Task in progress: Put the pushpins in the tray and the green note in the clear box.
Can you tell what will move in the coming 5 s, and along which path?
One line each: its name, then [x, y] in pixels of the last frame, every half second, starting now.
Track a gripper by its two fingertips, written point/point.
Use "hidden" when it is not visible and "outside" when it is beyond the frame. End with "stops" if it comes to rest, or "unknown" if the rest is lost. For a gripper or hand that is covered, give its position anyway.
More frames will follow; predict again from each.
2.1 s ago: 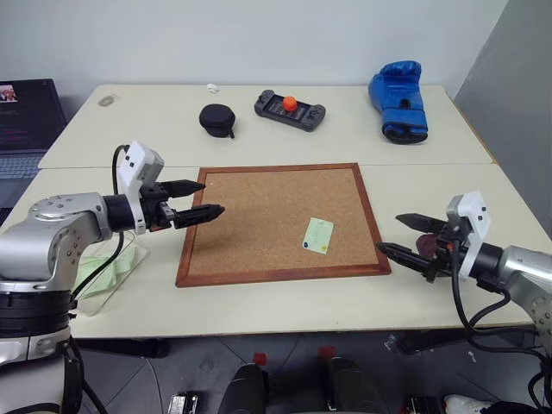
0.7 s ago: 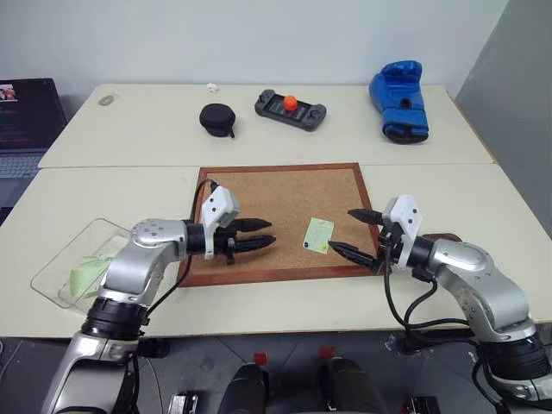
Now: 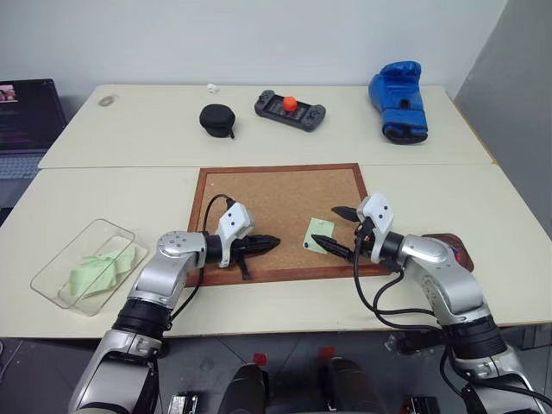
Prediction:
right gripper: [310, 235]/[331, 209] [309, 228]/[322, 211] [311, 223]/[316, 216] [314, 219]/[314, 217] [316, 219]/[317, 217] [313, 216]/[314, 214] [324, 208]/[325, 206] [392, 218]/[393, 216] [431, 234]/[434, 232] [404, 239]/[410, 231] [356, 241]/[366, 226]

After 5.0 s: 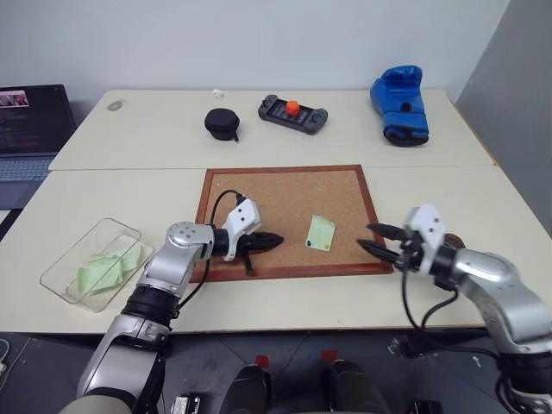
yellow pushpin: [327, 247] hidden [327, 247] hidden hidden hidden hidden hidden hidden hidden [442, 243]
right gripper: [356, 241]/[366, 226] [322, 248]/[329, 232] [313, 252]/[320, 237] [318, 244]/[319, 241] [317, 239]/[318, 236] [341, 229]/[342, 226] [427, 226]/[428, 223] [441, 239]/[442, 236] [437, 240]/[440, 237] [441, 239]/[460, 237] [436, 232]/[453, 229]

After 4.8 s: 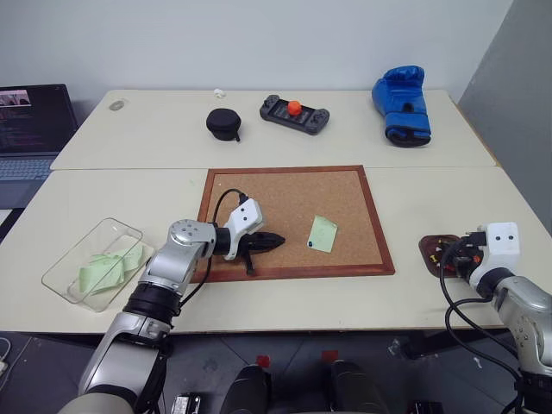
right gripper: [440, 241]/[456, 238] [430, 219]/[448, 215] [321, 243]/[330, 228] [304, 248]/[312, 232] [300, 244]/[303, 237] [302, 237]/[303, 234] [304, 228]/[305, 225] [378, 216]/[378, 213] [432, 235]/[433, 233] [434, 246]/[440, 238] [389, 245]/[410, 224]

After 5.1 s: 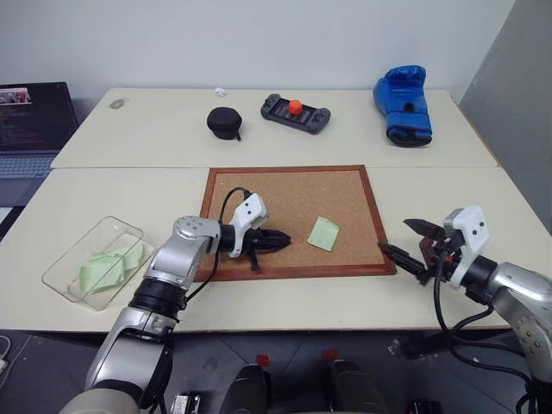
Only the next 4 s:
green note: [323, 235] [323, 234] [322, 234] [323, 239] [315, 226] [271, 199] [196, 223] [121, 246] [73, 259]
left gripper: [291, 242]/[291, 237] [317, 229]/[312, 208] [326, 235]/[322, 214] [329, 230]/[327, 221] [312, 215]/[311, 212] [262, 185]/[260, 182] [189, 211]/[181, 210] [116, 238]/[103, 238] [78, 251]/[52, 254]
right gripper: [378, 244]/[403, 221] [354, 244]/[379, 216] [353, 253]/[380, 226] [353, 253]/[381, 226] [348, 244]/[375, 215] [329, 241]/[352, 206] [312, 246]/[329, 208] [294, 251]/[306, 210] [285, 254]/[293, 211]

